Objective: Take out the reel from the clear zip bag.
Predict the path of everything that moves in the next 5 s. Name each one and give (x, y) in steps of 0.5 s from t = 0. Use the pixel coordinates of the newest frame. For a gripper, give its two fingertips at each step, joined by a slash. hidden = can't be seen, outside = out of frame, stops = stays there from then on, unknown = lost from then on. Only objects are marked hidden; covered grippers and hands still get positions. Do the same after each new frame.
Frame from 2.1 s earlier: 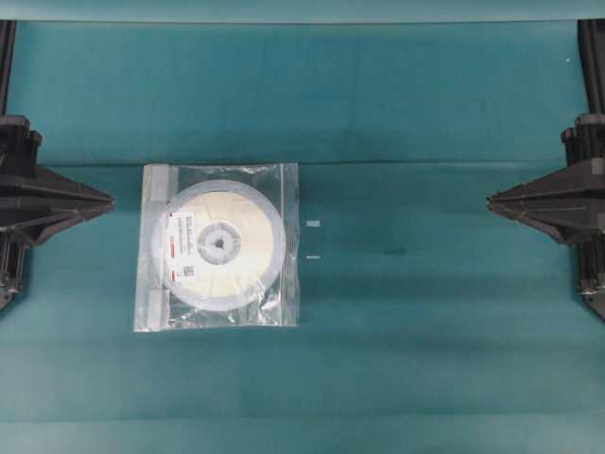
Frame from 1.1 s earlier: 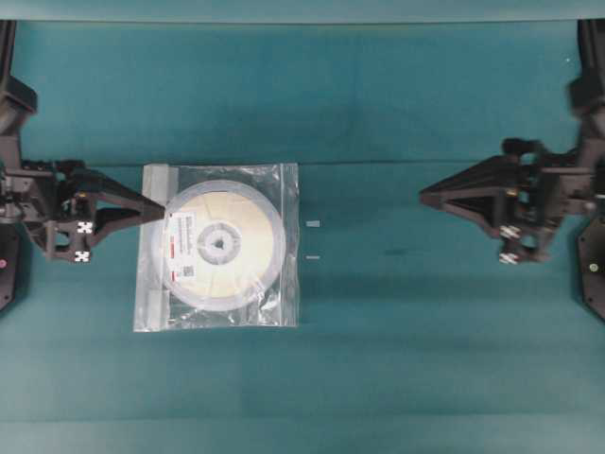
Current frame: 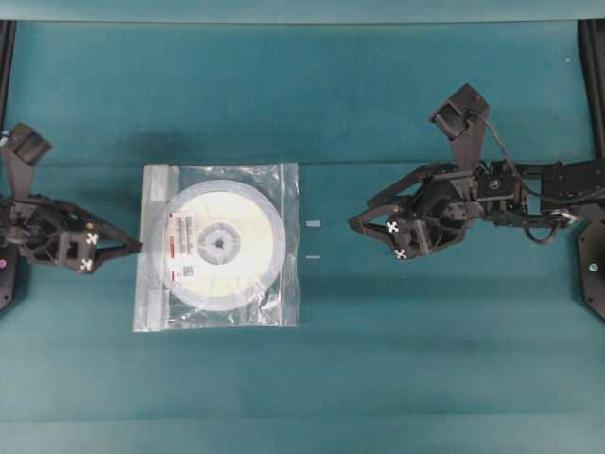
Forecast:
white component reel: (218, 245) (219, 245) (224, 246) (231, 247) (231, 248) (230, 248) (226, 248) (222, 250) (221, 252) (224, 253) (247, 252)
left gripper: (141, 245)/(141, 248) (148, 246)/(148, 249) (163, 244)/(163, 246) (164, 241)/(164, 244) (161, 242)/(161, 245) stops
right gripper: (367, 203)/(349, 222) (367, 203)/(349, 222) (368, 210)/(352, 226) (357, 225)/(343, 236) (323, 236)/(313, 248) (296, 232)/(288, 243) (278, 228)/(271, 237) (271, 229)/(263, 236) (267, 231)/(261, 235) (269, 233)/(265, 235) (293, 234)/(290, 235)

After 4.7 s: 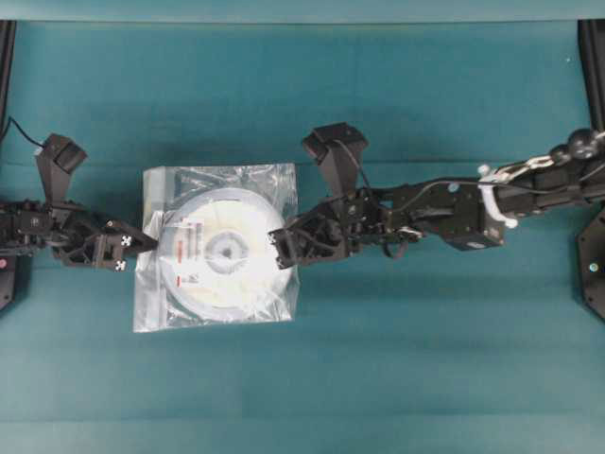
white component reel: (226, 253) (260, 250) (296, 249) (331, 249) (358, 247) (373, 246) stops
left gripper: (158, 242)/(158, 245) (158, 242)/(158, 245) (160, 242)/(160, 245) (162, 242)/(162, 245) (162, 242)/(162, 245) (162, 242)/(162, 245) (162, 242)/(162, 245) (164, 242)/(164, 245) (164, 243)/(164, 246) (165, 244)/(166, 246) (168, 245)/(170, 248)
right gripper: (270, 235)/(268, 236) (307, 234)/(305, 235) (345, 233)/(343, 234) (382, 233)/(380, 234) (409, 233)/(407, 234) (424, 233)/(422, 234) (426, 234)/(424, 235) (426, 234)/(424, 235) (423, 236)/(421, 238) (418, 240)/(415, 243) (420, 240)/(417, 244)

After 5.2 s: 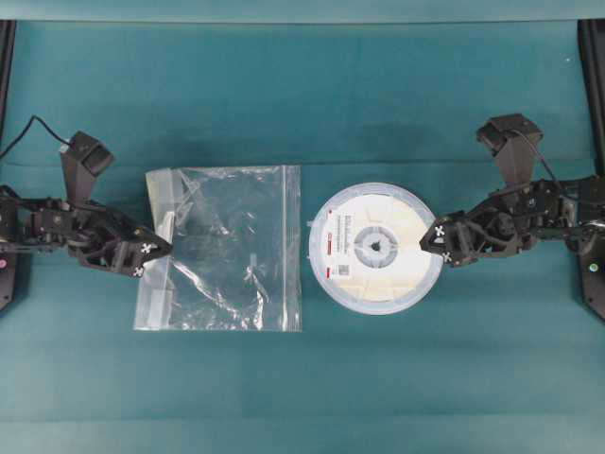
clear zip bag: (221, 249) (208, 245) (218, 243) (218, 235) (217, 226) (214, 221) (209, 221) (204, 220) (199, 220) (194, 219) (175, 206)
left gripper: (170, 246)/(173, 249) (169, 244)/(173, 249) (151, 223)/(177, 257) (152, 210)/(167, 260) (155, 199)/(161, 257) (157, 194)/(159, 253) (155, 193)/(158, 251) (154, 192)/(157, 250) (152, 191)/(156, 248) (150, 190)/(154, 246) (148, 182)/(149, 238)
right gripper: (422, 240)/(419, 244) (423, 238)/(420, 242) (423, 236)/(420, 240) (427, 235)/(424, 239) (430, 233)/(427, 237) (428, 227)/(424, 238) (420, 218)/(417, 246) (411, 208)/(409, 254) (418, 200)/(416, 250) (429, 193)/(426, 244) (429, 193)/(426, 244)

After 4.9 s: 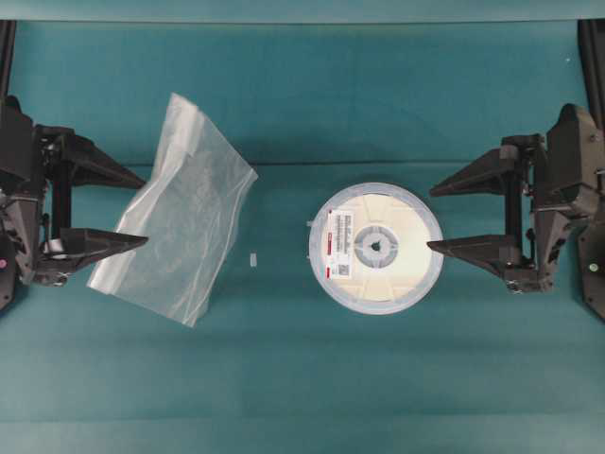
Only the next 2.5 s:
clear zip bag: (177, 212) (170, 179) (177, 187) stops
left gripper: (147, 184)/(148, 239) (151, 173)/(152, 230) stops

